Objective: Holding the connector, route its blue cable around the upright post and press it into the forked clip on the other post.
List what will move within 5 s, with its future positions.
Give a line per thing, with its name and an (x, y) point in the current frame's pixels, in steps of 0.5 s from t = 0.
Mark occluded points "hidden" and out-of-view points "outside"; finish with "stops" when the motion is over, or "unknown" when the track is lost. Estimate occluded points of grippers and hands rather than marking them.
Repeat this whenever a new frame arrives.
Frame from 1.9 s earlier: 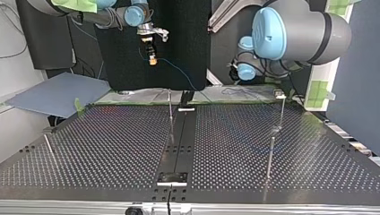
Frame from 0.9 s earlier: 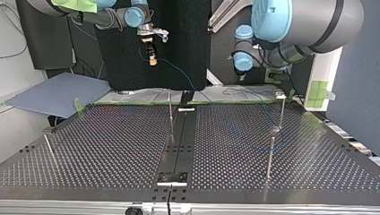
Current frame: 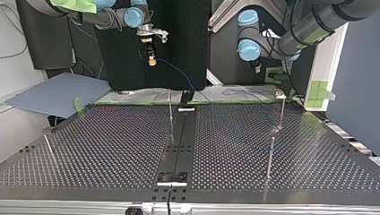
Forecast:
robot's left gripper: (255, 68) (257, 82) (266, 101) (274, 102) (283, 95) (300, 106) (321, 118) (295, 130) (279, 129) (280, 129) (276, 128)

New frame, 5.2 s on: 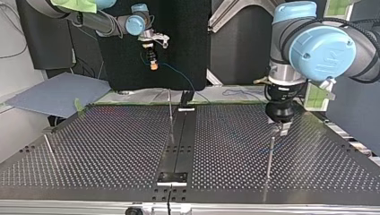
robot's left gripper: (278, 127) (282, 127) (295, 130) (290, 140) (287, 149) (302, 153) (307, 166) (316, 183) (315, 197) (308, 189) (297, 179)

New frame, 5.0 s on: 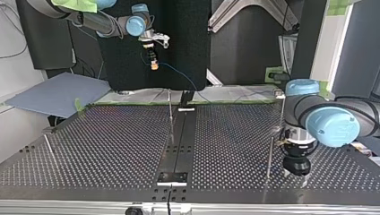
robot's left gripper: (297, 179) (295, 173) (287, 169) (287, 163) (280, 161) (281, 157) (283, 156) (286, 152) (306, 148) (323, 145) (279, 130)

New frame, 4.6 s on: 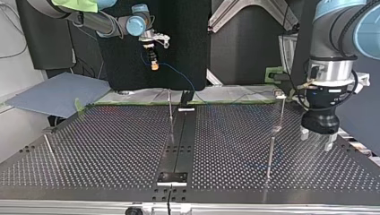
robot's left gripper: (319, 143) (271, 128) (265, 130) (275, 130) (283, 129) (287, 127) (287, 128) (265, 133) (240, 137) (219, 131) (236, 144)

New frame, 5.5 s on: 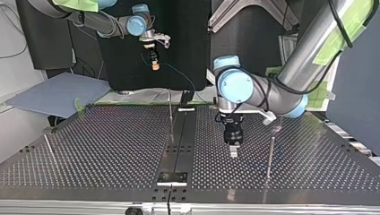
robot's left gripper: (235, 151) (235, 151) (233, 152) (241, 154) (240, 154) (236, 148) (230, 140) (227, 133) (220, 122) (216, 115) (213, 106)

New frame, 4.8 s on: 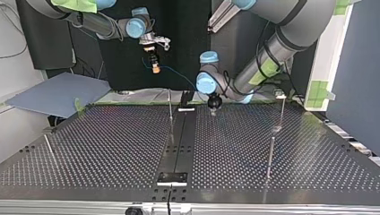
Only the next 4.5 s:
robot's left gripper: (216, 110) (207, 103) (201, 96) (197, 91) (192, 91) (193, 92) (194, 97) (195, 94) (193, 92) (193, 85)
robot's right gripper: (156, 69) (158, 72) (156, 76) (154, 80) (155, 81) (155, 81) (155, 83) (154, 84) stops

